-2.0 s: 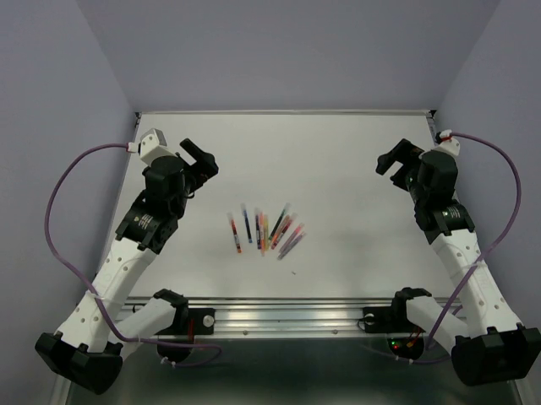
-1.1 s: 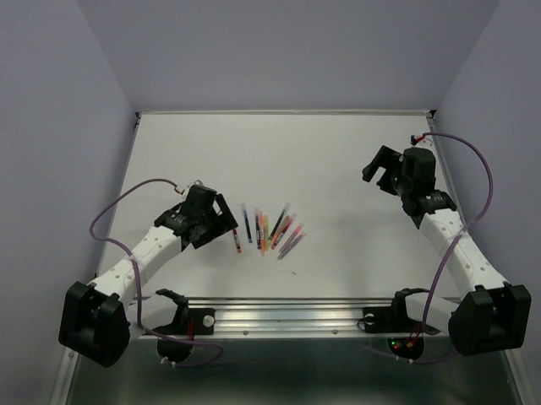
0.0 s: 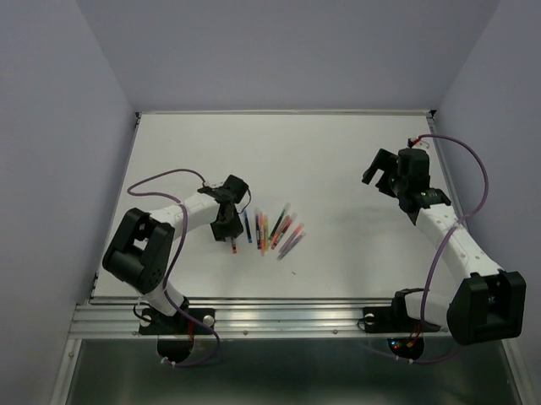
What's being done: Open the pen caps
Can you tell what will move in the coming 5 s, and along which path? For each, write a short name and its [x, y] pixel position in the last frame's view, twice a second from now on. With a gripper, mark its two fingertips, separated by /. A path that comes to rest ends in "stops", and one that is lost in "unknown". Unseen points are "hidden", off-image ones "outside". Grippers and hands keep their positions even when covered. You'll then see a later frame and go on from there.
red pen: [232, 235] [232, 235] [249, 199] [286, 193] [292, 195] [293, 194] [294, 193] [294, 192] [290, 204] [281, 226] [252, 199]
clear cap of red pen: hidden hidden [250, 168] [290, 169] [296, 171] [298, 170] [298, 170] [298, 170] [316, 154] [350, 123] [354, 157]
robot's left gripper: [225, 239]/[235, 236] [230, 236]/[232, 235] [242, 206]/[244, 205] [285, 195]/[287, 196] [291, 198]/[293, 199] [293, 197]/[295, 198] [294, 196]/[296, 197] [291, 191]/[301, 195] [297, 194]/[297, 194] [285, 227]/[285, 227] [248, 187]/[249, 187]
robot's right gripper: [366, 173]/[392, 185] [367, 173]/[392, 185] [345, 175]/[368, 179] [304, 184]/[315, 175] [292, 173]/[302, 168] [292, 169]/[297, 167] [293, 167]/[294, 167] [293, 167]/[294, 167] [294, 165]/[295, 165] [354, 111]/[356, 112] [356, 154]/[359, 155]

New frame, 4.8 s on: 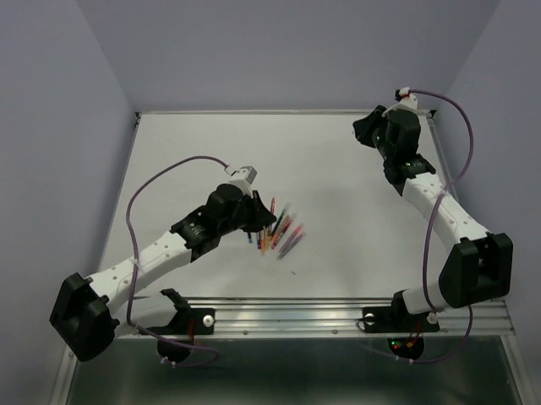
red pen: [270, 219] [231, 175] [221, 180] [223, 182] [224, 184] [224, 186] [224, 186] [224, 186] [224, 186] hidden hidden
clear cap of red pen: [354, 132] [354, 186] stops
blue pen: [247, 225] [247, 225] [247, 225] [247, 225] [247, 225] [247, 225] [247, 225] [246, 226] [246, 226] [248, 206] [261, 192]
clear cap of blue pen: hidden [243, 208] [243, 208] [243, 208] [243, 208] hidden hidden hidden hidden hidden [263, 168]
robot's left gripper: [273, 216]/[273, 216] [231, 175]/[232, 175] [222, 182]/[223, 182] [212, 188]/[229, 184] [207, 187]/[232, 180] [229, 216]/[254, 212] [236, 224]/[254, 220] [239, 225]/[250, 223] [244, 225]/[248, 224] [244, 223]/[245, 223] [265, 182]/[266, 182]
robot's right gripper: [357, 122]/[360, 123] [354, 182]/[357, 183] [353, 185]/[359, 186] [348, 183]/[368, 186] [347, 164]/[375, 169] [350, 168]/[378, 174] [351, 169]/[379, 175] [353, 169]/[381, 175] [357, 168]/[385, 174] [351, 170]/[379, 175] [313, 168]/[327, 162]

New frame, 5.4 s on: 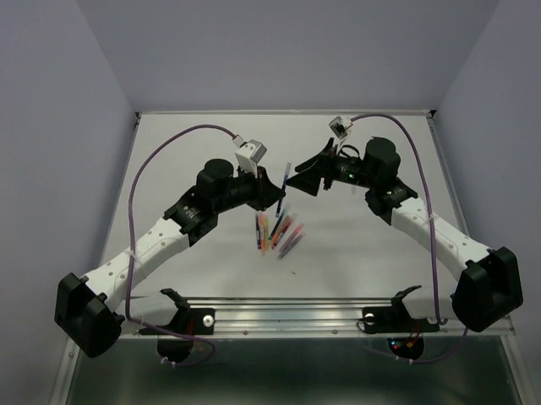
blue pen: [282, 192] [284, 192] [287, 192] [287, 192] [285, 199] [275, 205] [252, 194] [213, 192] [213, 192] [216, 191] [219, 192]
clear cap of blue pen: [288, 168] [290, 168] [292, 168] [293, 168] [298, 161] [320, 152] [353, 161] [364, 191] stops
robot's left gripper: [283, 191]/[284, 192] [288, 194]/[289, 194] [289, 191]/[290, 191] [286, 190]/[295, 194] [293, 192]/[293, 192] [289, 230]/[289, 230] [249, 192]/[250, 192] [213, 190]/[214, 190] [212, 192]/[214, 192] [212, 193]/[216, 191] [208, 190]/[221, 184]
robot's right gripper: [286, 179]/[295, 167] [281, 172]/[287, 167] [281, 167]/[283, 166] [283, 164]/[286, 163] [284, 163]/[286, 163] [342, 108]/[344, 109] [357, 158]/[361, 160] [369, 190]/[373, 191] [364, 189]/[373, 192] [363, 174]/[382, 181] [362, 167]/[389, 177]

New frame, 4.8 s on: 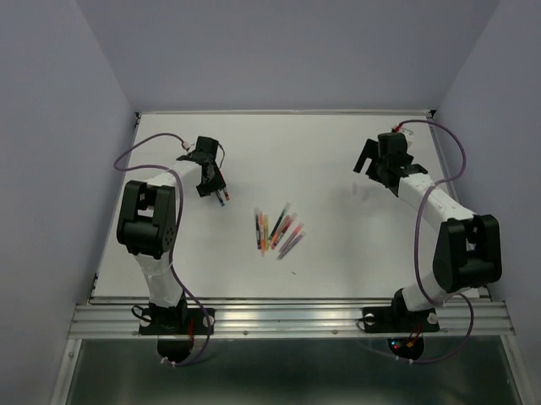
dark purple pen: [258, 230] [258, 230] [258, 230] [258, 230] [252, 231] [248, 231] [248, 229] [273, 183] [291, 192] stops
clear cap of purple pen: [256, 212] [256, 212] hidden hidden hidden hidden hidden [276, 158] [298, 167] stops
robot's left gripper: [210, 193]/[219, 189] [217, 196]/[242, 188] [234, 224]/[259, 220] [233, 230]/[259, 227] [235, 232]/[257, 230] [246, 232]/[251, 232] [247, 229]/[249, 229] [273, 183]/[275, 184] [292, 191]/[294, 192] stops
robot's right gripper: [362, 167]/[388, 177] [364, 165]/[391, 176] [362, 168]/[389, 178] [362, 170]/[389, 180] [362, 171]/[389, 181] [363, 171]/[389, 182] [354, 172]/[381, 180] [312, 173]/[326, 166] [291, 169]/[302, 166] [292, 165]/[297, 164] [293, 166]/[296, 166]

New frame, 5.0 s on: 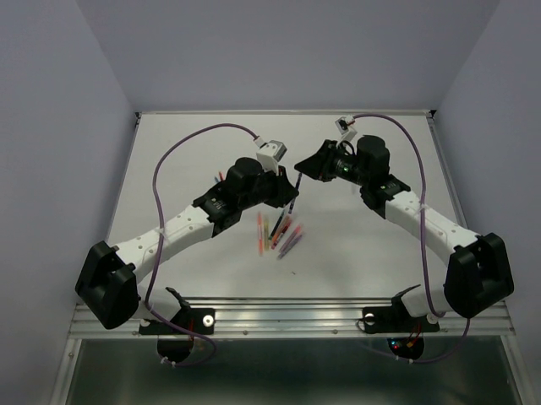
dark purple pen: [295, 191] [295, 190] [292, 192] [283, 216] [270, 219] [217, 203] [211, 205] [213, 199] [215, 196] stops
clear cap of purple pen: [301, 168] [301, 167] [299, 168] [329, 138] [345, 144] [356, 192] [359, 197] stops
robot's left gripper: [296, 191]/[298, 191] [291, 186]/[305, 191] [298, 188]/[300, 189] [294, 204]/[294, 204] [273, 214]/[274, 214] [216, 199]/[218, 198] [209, 202]/[211, 201] [211, 194]/[212, 193] [206, 196]/[216, 189] [207, 199]/[230, 188] [235, 227]/[261, 222]
robot's right gripper: [294, 166]/[296, 166] [294, 165]/[296, 165] [292, 168]/[293, 168] [310, 144]/[311, 145] [346, 135]/[348, 136] [356, 187]/[359, 188] [358, 192]/[364, 194] [354, 189]/[367, 193] [353, 176]/[372, 183] [351, 172]/[377, 181] [352, 173]/[378, 181]

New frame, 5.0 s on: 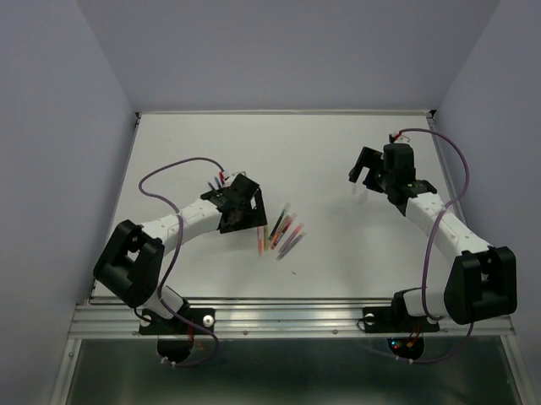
orange highlighter pen: [260, 235] [245, 232] [250, 231] [258, 224] [280, 206] [292, 200] [292, 199] [292, 198] [292, 199] [270, 207] [252, 208]
translucent cap of orange highlighter: hidden hidden hidden hidden [296, 174] [298, 175] [298, 175] [298, 175] [298, 174] [328, 173] [347, 180]
robot's left gripper: [236, 228]/[261, 224] [235, 235]/[260, 232] [249, 230]/[252, 230] [251, 223]/[251, 223] [283, 192]/[283, 192] [294, 200]/[294, 200] [291, 198]/[298, 202] [292, 199]/[298, 203] [296, 203]/[296, 203] [279, 227]/[280, 228] [238, 209]/[240, 208]
robot's right gripper: [352, 173]/[378, 181] [352, 176]/[378, 185] [353, 176]/[379, 185] [341, 179]/[366, 183] [306, 179]/[317, 171] [287, 178]/[292, 173] [288, 174]/[288, 174] [288, 173]/[288, 173] [289, 170]/[290, 170] [332, 125]/[333, 126] [346, 186]/[348, 186]

